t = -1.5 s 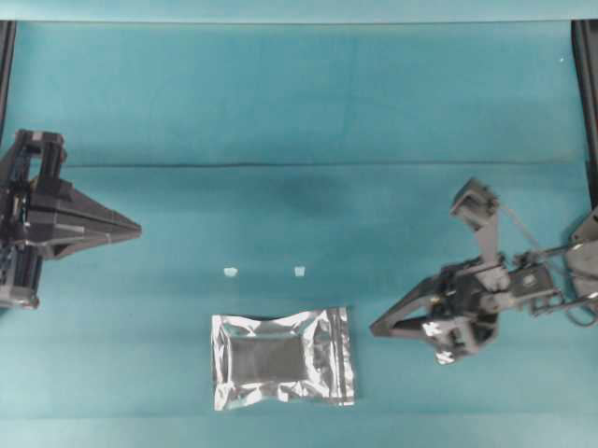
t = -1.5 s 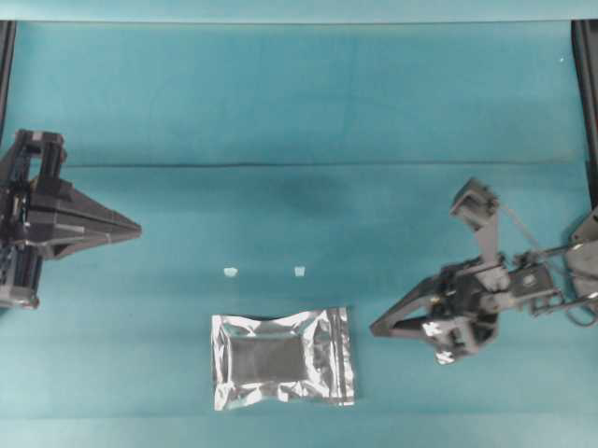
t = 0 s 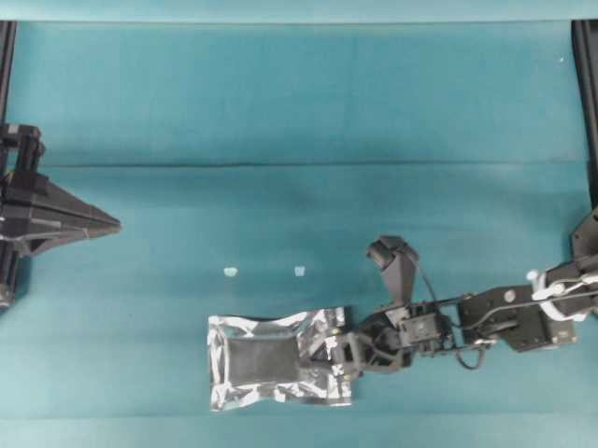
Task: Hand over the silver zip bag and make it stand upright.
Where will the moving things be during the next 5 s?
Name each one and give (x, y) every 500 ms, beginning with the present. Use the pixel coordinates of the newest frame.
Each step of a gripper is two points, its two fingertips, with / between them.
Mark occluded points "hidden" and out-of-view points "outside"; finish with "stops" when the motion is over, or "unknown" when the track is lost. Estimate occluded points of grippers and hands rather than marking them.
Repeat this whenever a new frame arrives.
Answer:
silver zip bag: (279, 359) (286, 325) (296, 286) (304, 267) (311, 253) (309, 249) (304, 250) (304, 245) stops
robot's left gripper: (119, 224)/(119, 224) (117, 223)/(117, 223) (112, 219)/(112, 219) (105, 192)/(105, 192) (106, 201)/(106, 201) (111, 207)/(111, 207) (130, 194)/(127, 232) (181, 199)/(182, 259) (264, 210)/(269, 267) (288, 219)/(295, 271) (298, 234)/(301, 256)
robot's right gripper: (297, 362)/(329, 353) (307, 357)/(315, 354) (314, 286)/(316, 284) (324, 261)/(325, 257) (315, 231)/(315, 227) (309, 235)/(309, 231) (298, 236)/(298, 231) (298, 243)/(297, 239) (297, 243)/(295, 239) (289, 242)/(288, 237) (301, 241)/(300, 237)

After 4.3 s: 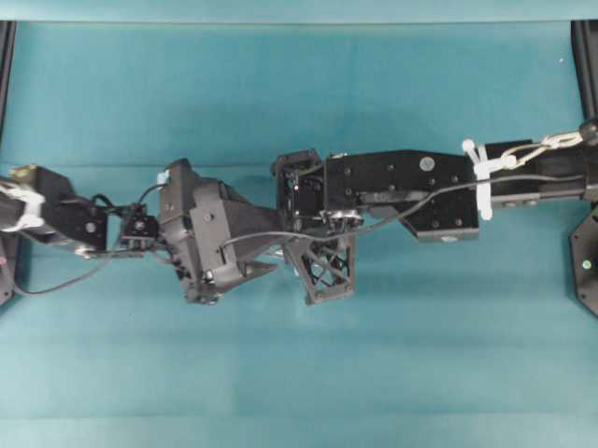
robot's left gripper: (276, 214)/(282, 269) (296, 223)/(302, 267) (299, 234)/(302, 254) (299, 234)/(302, 255) (299, 234)/(302, 251) (293, 237)/(295, 253) (293, 237)/(295, 253) (295, 243)/(296, 261) stops
robot's right gripper: (293, 243)/(292, 239) (295, 240)/(294, 236) (304, 241)/(303, 236) (299, 249)/(294, 228) (286, 257)/(281, 194) (313, 247)/(320, 182) (366, 246)/(372, 181) (399, 240)/(404, 177) (403, 239)/(408, 176) stops

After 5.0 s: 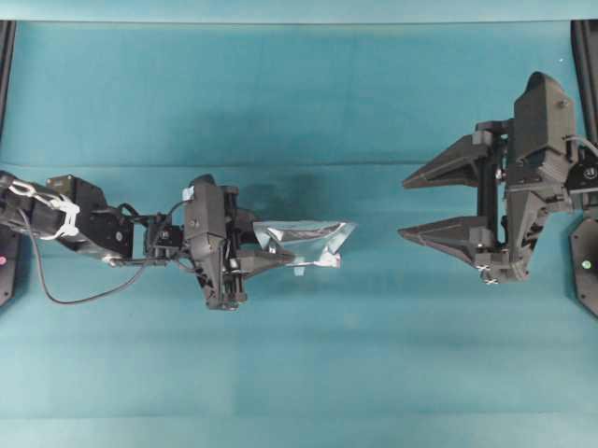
silver zip bag: (302, 243) (302, 243) (302, 243) (302, 243) (302, 243) (311, 251) (308, 251) (303, 248) stops
robot's left gripper: (295, 244)/(297, 261) (295, 244)/(297, 261) (295, 244)/(297, 261) (295, 244)/(297, 261) (295, 244)/(297, 261) (303, 254)/(304, 270) (299, 253)/(299, 269) (293, 245)/(294, 261) stops

